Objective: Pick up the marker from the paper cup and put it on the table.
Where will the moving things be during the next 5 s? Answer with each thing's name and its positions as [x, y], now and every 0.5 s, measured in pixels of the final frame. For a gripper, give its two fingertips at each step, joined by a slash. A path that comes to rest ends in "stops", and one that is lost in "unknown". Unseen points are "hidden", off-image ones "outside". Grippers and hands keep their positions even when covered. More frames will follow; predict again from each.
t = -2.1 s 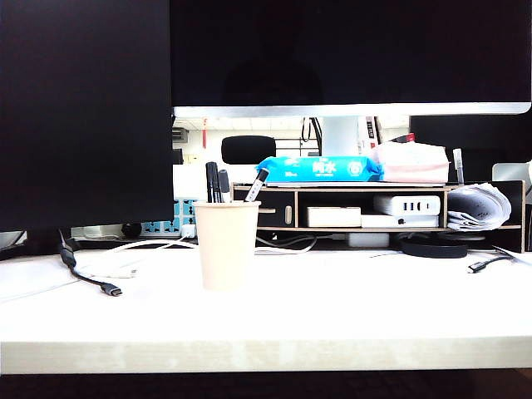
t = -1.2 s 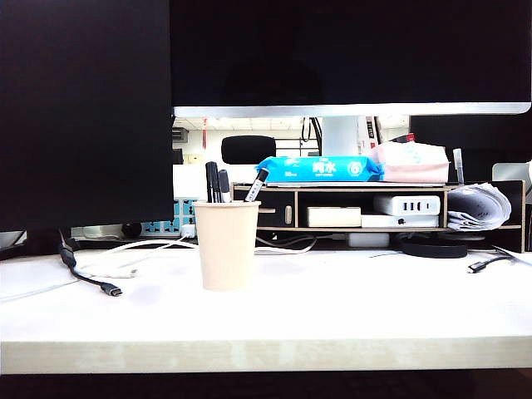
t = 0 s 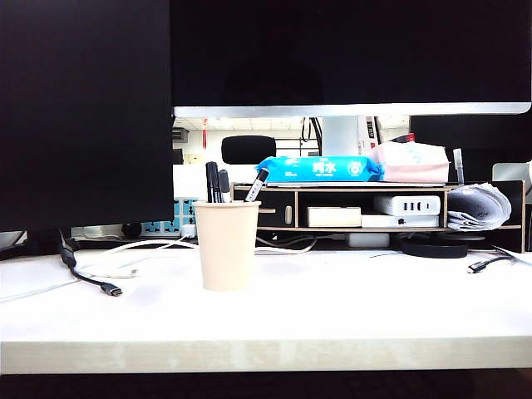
black permanent marker: [218, 223] [218, 223] [218, 223] [218, 223] [218, 223] [218, 223] [218, 223] [218, 223] [218, 223] [218, 223] [230, 221]
beige paper cup: [227, 245] [227, 245] [227, 245] [227, 245] [227, 245] [227, 245] [227, 245] [227, 245] [227, 245] [227, 245] [241, 244]
white pen with dark grey cap: [230, 226] [230, 226] [230, 226] [230, 226] [230, 226] [230, 226] [230, 226] [230, 226] [230, 226] [230, 226] [248, 225]
robot's right gripper: outside outside outside [496, 60]/[498, 62] [316, 105]/[318, 107] [214, 107]/[221, 111] [187, 130]/[211, 136] [194, 136]/[225, 142] [198, 155]/[230, 159] [198, 166]/[230, 169] [202, 171]/[228, 173]

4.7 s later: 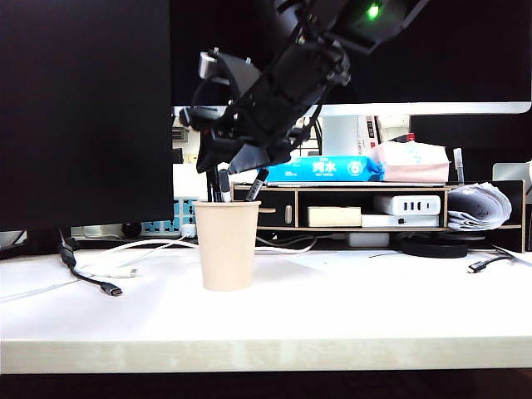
black permanent marker: [218, 223] [238, 220] [252, 218] [252, 218] [252, 218] [254, 218] [252, 220] [252, 204] [255, 163] [252, 125] [301, 97]
beige paper cup: [227, 245] [250, 243] [266, 241] stops
white pen with black cap: [238, 224] [255, 224] [267, 224] stops
white pen with dark grey cap: [230, 226] [260, 224] [280, 223] stops
robot's right gripper: [198, 168]/[229, 171] [206, 171]/[224, 172] [209, 169]/[221, 170] [209, 169]/[222, 170] [209, 169]/[221, 170] [213, 168]/[226, 169] [218, 173]/[228, 173] [223, 163]/[233, 164] [231, 122]/[241, 123] [226, 87]/[236, 89] [268, 39]/[278, 41]

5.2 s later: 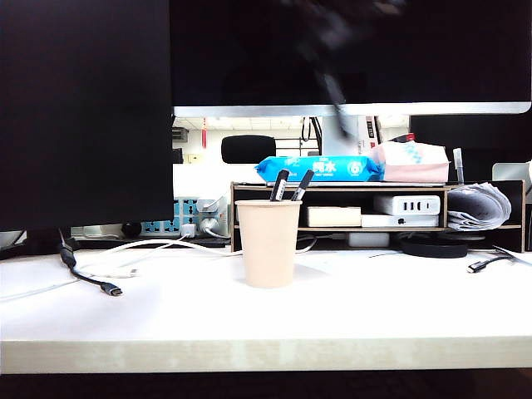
black permanent marker: [326, 87] [377, 124] [399, 188] [425, 230] [427, 240] [421, 250] [419, 253] [418, 260] [417, 270] stops
robot's right gripper: [303, 52]/[313, 53] [353, 100]/[362, 99] [351, 169]/[360, 169] [373, 211]/[381, 210] [369, 223]/[376, 222] [365, 237]/[372, 236] [361, 237]/[371, 236] [359, 237]/[373, 236] [367, 232]/[369, 232] [372, 128]/[374, 128] [379, 70]/[381, 70]

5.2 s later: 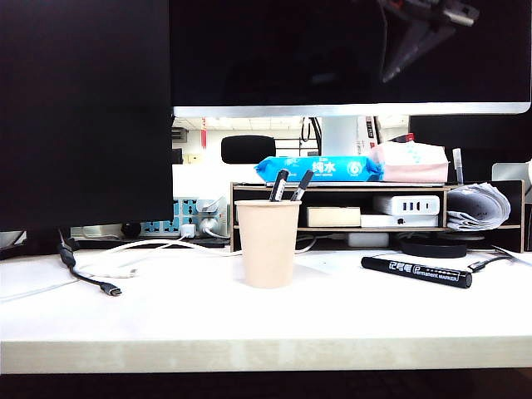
robot's right gripper: [381, 79]/[383, 79] [389, 103]/[391, 104] [454, 111]/[457, 111] outside outside outside outside outside outside outside outside

